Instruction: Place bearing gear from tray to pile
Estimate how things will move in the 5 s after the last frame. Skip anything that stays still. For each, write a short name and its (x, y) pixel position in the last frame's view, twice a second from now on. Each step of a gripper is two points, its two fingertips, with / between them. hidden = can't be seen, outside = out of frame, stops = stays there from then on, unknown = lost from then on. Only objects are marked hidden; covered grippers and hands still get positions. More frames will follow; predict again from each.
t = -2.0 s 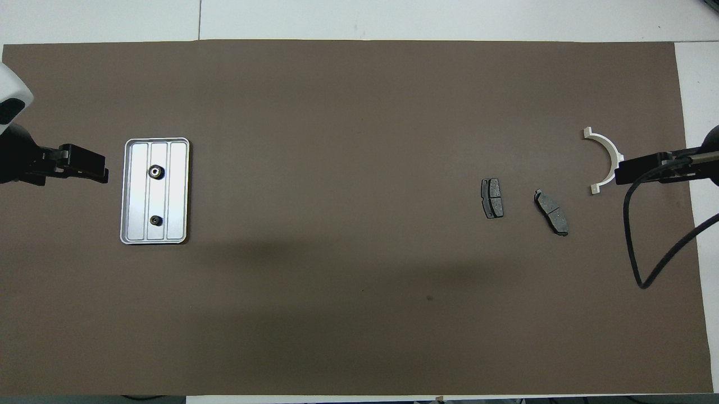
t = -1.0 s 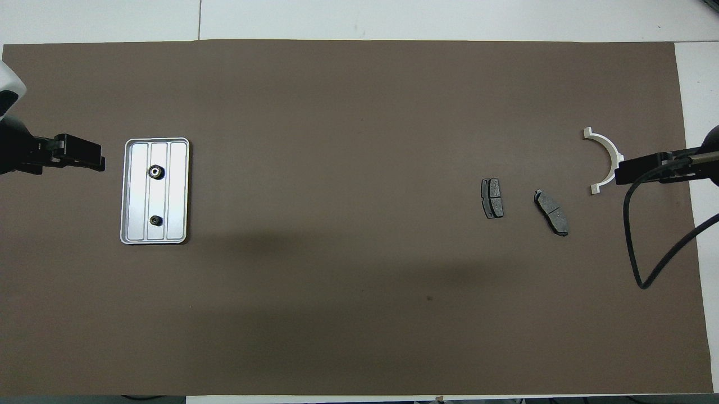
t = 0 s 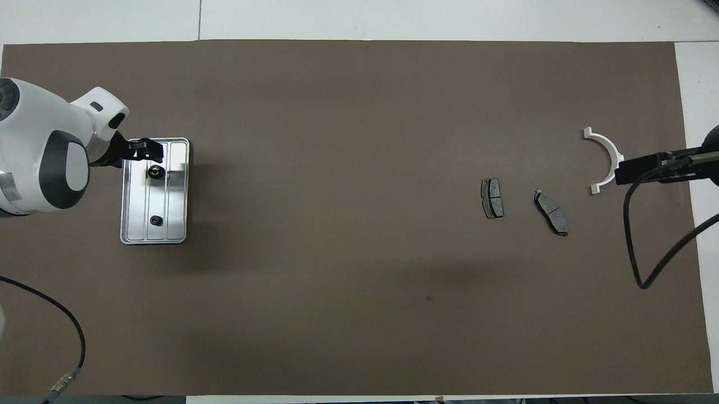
larger black bearing gear: (156, 172) (156, 172) (156, 172) (212, 152) hidden hidden hidden (318, 184) (318, 184) hidden hidden
robot's left gripper: (157, 158)/(121, 163) (165, 166)/(137, 170) (166, 169)/(145, 173) (191, 152)/(176, 156) (317, 164)/(304, 171) (322, 179)/(310, 186) (325, 177)/(303, 189) (256, 185)/(217, 196) (170, 209)/(129, 212) (169, 214)/(137, 216) (165, 214)/(137, 216)
robot's right gripper: (687, 170)/(622, 176) (687, 170)/(622, 176) (688, 170)/(623, 176) (689, 170)/(623, 176) (690, 171)/(625, 176) (662, 178)/(599, 183) (581, 182)/(523, 185) (525, 185)/(470, 182) (431, 195)/(385, 185) (364, 188)/(327, 175) (340, 184)/(305, 172)

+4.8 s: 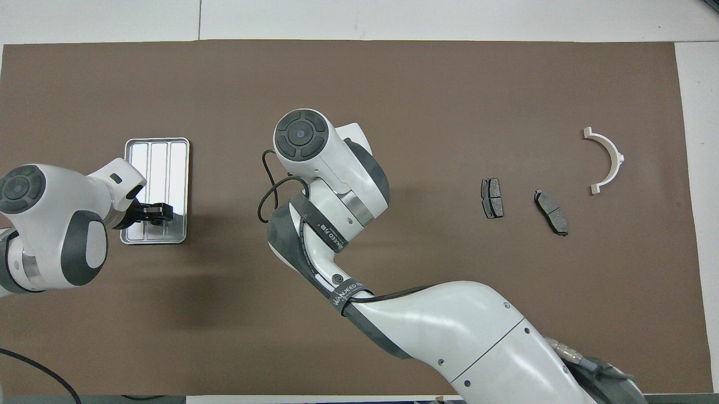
smaller black bearing gear: (156, 220) (156, 219) (151, 211) (148, 202) (163, 190) (244, 180) hidden hidden (321, 180) (321, 180) hidden
robot's left gripper: (166, 214)/(137, 216) (165, 216)/(140, 218) (161, 218)/(150, 219) (152, 198)/(141, 200) (162, 185)/(152, 188) (233, 169)/(223, 174) (332, 180)/(323, 185) (324, 173)/(315, 178) (318, 165)/(302, 174) (194, 141)/(146, 159) (112, 169)/(57, 181)
robot's right gripper: (346, 184)/(312, 172) (336, 189)/(300, 178) (334, 190)/(302, 181) (329, 187)/(309, 181) (331, 183)/(317, 179) (484, 118)/(465, 121) (550, 104)/(534, 108) (530, 124)/(516, 127) (536, 124)/(512, 130) (531, 126)/(487, 135) (391, 188)/(346, 180)

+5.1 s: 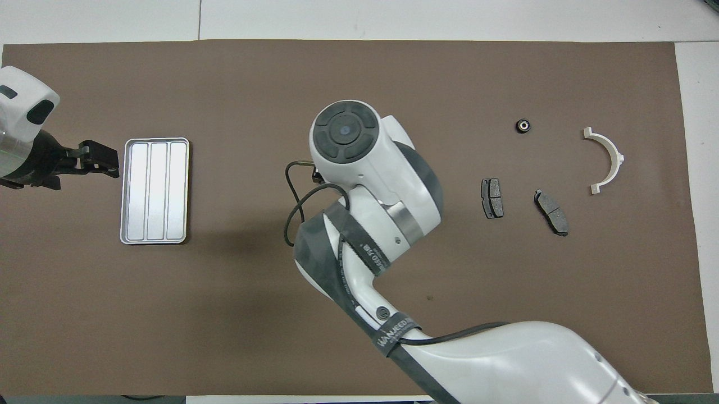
robot's left gripper: (112, 171)/(56, 183) (109, 184)/(52, 193) (110, 198)/(54, 206) (113, 194)/(58, 203) stops
robot's right gripper: (379, 191)/(335, 182) (345, 186)/(309, 176) (342, 183)/(305, 174) (331, 181)/(315, 177) (335, 176)/(326, 174) (462, 112)/(451, 113) (472, 126)/(462, 127) (473, 131)/(461, 133) (495, 127)/(456, 131) (513, 122)/(469, 127) (561, 117)/(512, 125)

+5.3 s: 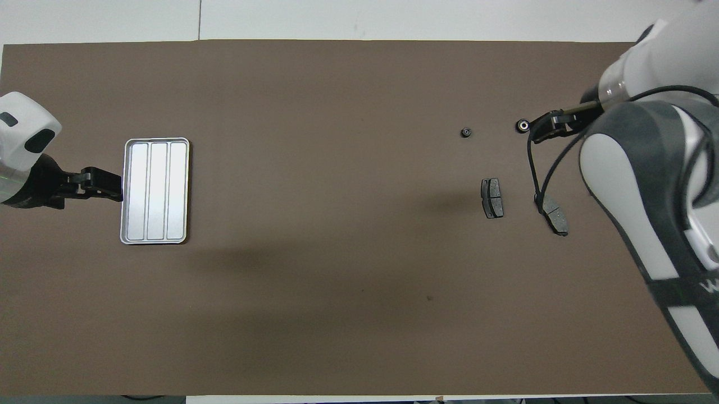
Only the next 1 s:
robot's right gripper: (605, 140)/(551, 149) (661, 183)/(598, 192) (682, 183)/(617, 190)

